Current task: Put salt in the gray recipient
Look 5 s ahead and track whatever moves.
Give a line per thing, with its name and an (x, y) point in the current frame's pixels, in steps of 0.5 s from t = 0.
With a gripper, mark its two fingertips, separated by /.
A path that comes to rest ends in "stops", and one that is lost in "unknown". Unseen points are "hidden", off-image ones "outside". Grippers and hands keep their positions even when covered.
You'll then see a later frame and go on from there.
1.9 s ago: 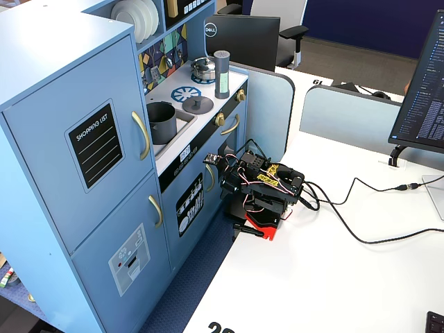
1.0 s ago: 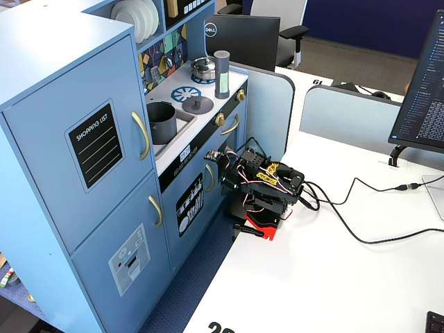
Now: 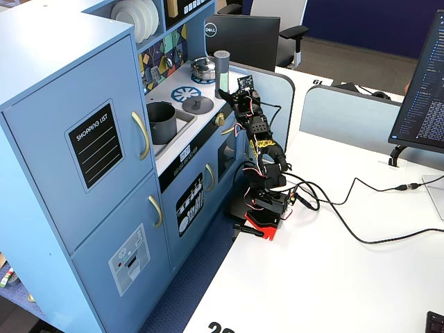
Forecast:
gray salt shaker: (222, 75) (222, 75) (222, 75) (222, 75) (221, 74) (213, 70) (194, 66) (163, 87) (153, 86) (151, 88) (149, 90)
black robot gripper: (219, 90)/(235, 92) (212, 89)/(234, 89) (210, 86)/(232, 83) (206, 79)/(228, 75) (204, 74)/(225, 70) (202, 69)/(218, 68) (183, 62)/(198, 69) (156, 73)/(163, 94) (149, 72)/(148, 95) (148, 76)/(145, 96) (147, 78)/(145, 98)

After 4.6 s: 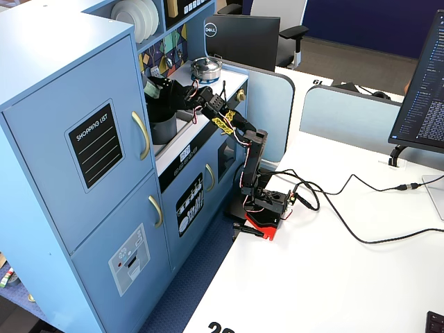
gray salt shaker: (151, 88) (149, 91) (147, 93) (146, 96) (169, 85) (193, 73) (213, 65) (218, 70) stops
black robot gripper: (148, 77)/(145, 96) (146, 79)/(145, 99) (144, 81)/(145, 102) (142, 83)/(144, 104) (163, 76)/(170, 89) (184, 70)/(196, 74) (202, 65)/(218, 63) (207, 69)/(224, 67) stops

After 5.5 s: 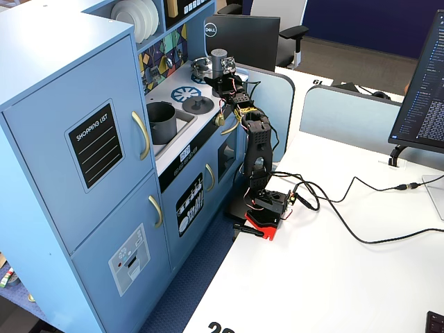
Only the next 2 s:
black robot gripper: (204, 78)/(225, 73) (218, 87)/(228, 85) (217, 152)/(223, 151) (218, 192)/(221, 193) (220, 197)/(222, 197)

